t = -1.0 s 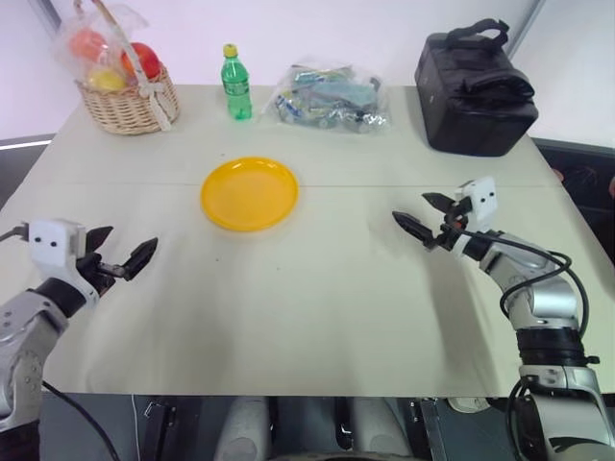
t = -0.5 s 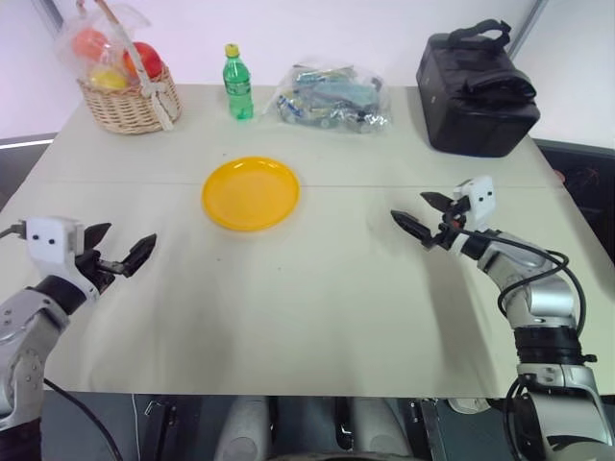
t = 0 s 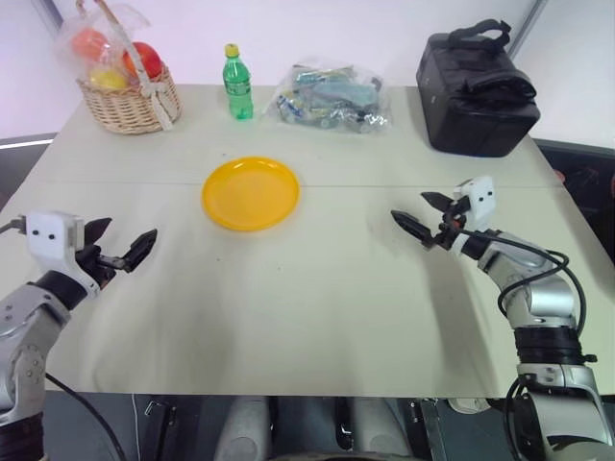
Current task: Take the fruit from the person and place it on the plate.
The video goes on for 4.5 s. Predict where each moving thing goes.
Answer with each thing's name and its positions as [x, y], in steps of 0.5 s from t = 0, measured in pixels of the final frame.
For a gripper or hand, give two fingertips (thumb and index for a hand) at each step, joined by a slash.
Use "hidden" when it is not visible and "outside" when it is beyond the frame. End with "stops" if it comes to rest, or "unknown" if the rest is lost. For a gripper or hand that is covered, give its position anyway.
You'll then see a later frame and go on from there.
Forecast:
red and yellow pomegranate: hidden hidden [404, 78] [222, 128] [216, 126] [204, 126] [190, 128] [210, 155] [250, 179] [279, 187]
left gripper: [112, 218]/[158, 229] [112, 218]/[158, 229] [112, 214]/[158, 226] [116, 212]/[160, 224] [118, 141]/[166, 157] [158, 113]/[203, 130] [180, 117]/[224, 134] [197, 148]/[238, 160] [196, 155]/[236, 167] [160, 136]/[201, 149]
right gripper: [390, 210]/[420, 193] [391, 213]/[421, 197] [391, 213]/[421, 197] [389, 214]/[419, 198] [380, 185]/[402, 158] [366, 190]/[388, 162] [362, 193]/[385, 167] [363, 195]/[387, 169] [365, 196]/[389, 171] [369, 196]/[396, 173]
person's hand: outside outside [400, 50]/[369, 81] [219, 105]/[225, 128] [213, 102]/[220, 126] [201, 100]/[208, 124] [184, 102]/[197, 123] [380, 127]/[379, 141] outside outside

